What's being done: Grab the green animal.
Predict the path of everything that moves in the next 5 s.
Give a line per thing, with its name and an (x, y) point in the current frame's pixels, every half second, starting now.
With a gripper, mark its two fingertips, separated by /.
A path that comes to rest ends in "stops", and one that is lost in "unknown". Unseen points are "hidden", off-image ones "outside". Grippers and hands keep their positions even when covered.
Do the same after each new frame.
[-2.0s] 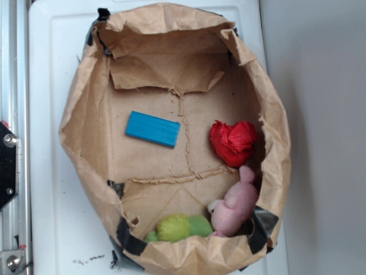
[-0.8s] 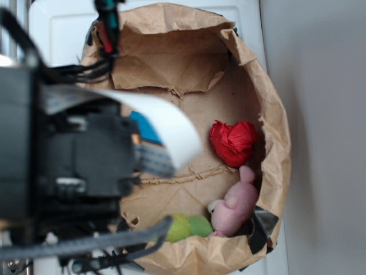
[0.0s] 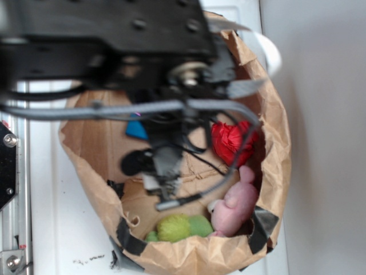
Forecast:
black robot gripper: (160, 186)/(160, 74) (174, 220)/(172, 110) (182, 241)/(180, 137) (188, 238)/(187, 148) (188, 235)/(189, 150) (178, 233)/(182, 138) (168, 230)/(174, 126) (163, 229)/(168, 126) (158, 228)/(163, 126) (155, 233)/(159, 137) (154, 229)/(158, 139)

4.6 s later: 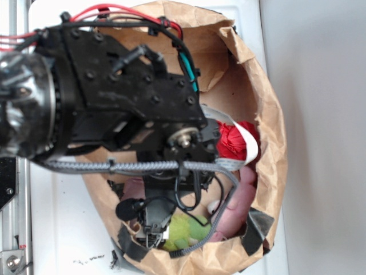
green plush animal: (181, 231) (181, 231) (181, 230) (182, 230) (182, 230) (182, 231) (183, 233) (186, 234) (184, 233) (179, 226) (163, 202)
black robot gripper: (154, 235)/(159, 140) (154, 228)/(158, 139) (154, 221)/(156, 137) (154, 214)/(155, 135) (161, 227)/(156, 142) (172, 242)/(162, 154) (190, 246)/(179, 180) (199, 251)/(189, 203) (197, 246)/(192, 218) (192, 238)/(185, 212) (177, 217)/(170, 188)

